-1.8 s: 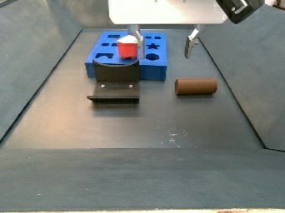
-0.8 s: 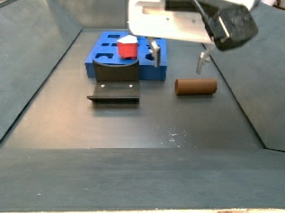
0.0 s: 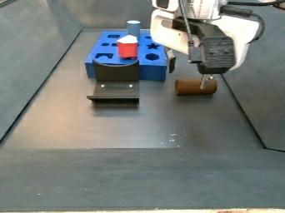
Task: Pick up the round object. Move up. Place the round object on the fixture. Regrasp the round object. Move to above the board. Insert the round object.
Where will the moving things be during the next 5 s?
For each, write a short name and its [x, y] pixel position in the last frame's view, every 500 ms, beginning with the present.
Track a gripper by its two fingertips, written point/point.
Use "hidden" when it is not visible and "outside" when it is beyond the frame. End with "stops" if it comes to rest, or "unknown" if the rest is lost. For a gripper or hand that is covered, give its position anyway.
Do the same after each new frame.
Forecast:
brown cylinder: [196, 87] [196, 87] [196, 87] [196, 87] [196, 87] [196, 87] [196, 86] [199, 80] [202, 68] [204, 52] [204, 31]
gripper: [172, 72]/[200, 86] [175, 70]/[197, 86] [180, 77]/[194, 95] [183, 78]/[191, 96] [180, 82]/[186, 100] [181, 87]/[183, 95] [183, 86]/[185, 94] [183, 83]/[185, 91] [186, 69]/[189, 77] [189, 51]/[192, 59] [195, 28]/[198, 35]

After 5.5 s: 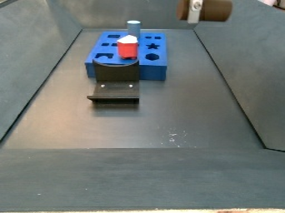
brown cylinder: [204, 10] [184, 1] [167, 0] [150, 8] [131, 15] [118, 16] [114, 17] hidden hidden hidden hidden
gripper: [182, 13]/[188, 18] [165, 4]/[175, 8] outside/[162, 2] [134, 18]/[150, 23] [117, 27]/[135, 31] [106, 27]/[125, 29] [104, 27]/[122, 27] [106, 42]/[123, 42] [107, 68]/[123, 67] [108, 84]/[122, 84] [96, 79]/[129, 78]

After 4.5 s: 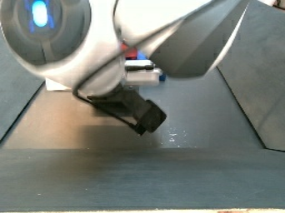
gripper: [108, 84]/[122, 84] [96, 79]/[129, 78] [92, 61]/[128, 60] [89, 36]/[127, 35] [92, 7]/[130, 4] [94, 7]/[130, 3] [94, 9]/[131, 4] stops

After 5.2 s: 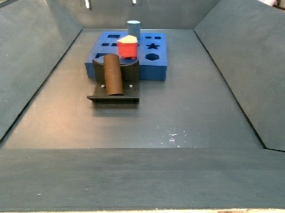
brown cylinder: [114, 75] [114, 75] [114, 75] [114, 75] [114, 75] [114, 75] [114, 75] [117, 75] [120, 62] [127, 38] [131, 24]
gripper: [93, 9]/[132, 5] [93, 7]/[132, 5] [93, 5]/[133, 4] [93, 9]/[134, 6] [99, 39]/[135, 35] [101, 60]/[135, 57] [101, 67]/[134, 64] [110, 66]/[125, 65] [113, 49]/[129, 48] [118, 25]/[135, 22] outside

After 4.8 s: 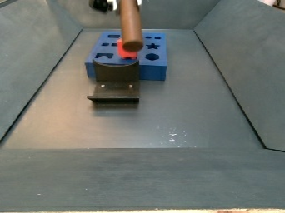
brown cylinder: [131, 24] hidden hidden hidden hidden hidden hidden hidden hidden hidden [135, 7]
gripper: [122, 8]/[140, 4] outside outside outside outside outside outside outside outside outside outside

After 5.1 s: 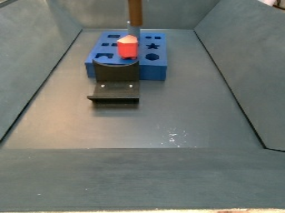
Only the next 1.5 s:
brown cylinder: [135, 7] [135, 18] [134, 26] [132, 29]
gripper: outside [127, 14]/[140, 14] [127, 20]/[139, 21] [125, 23]/[137, 23]

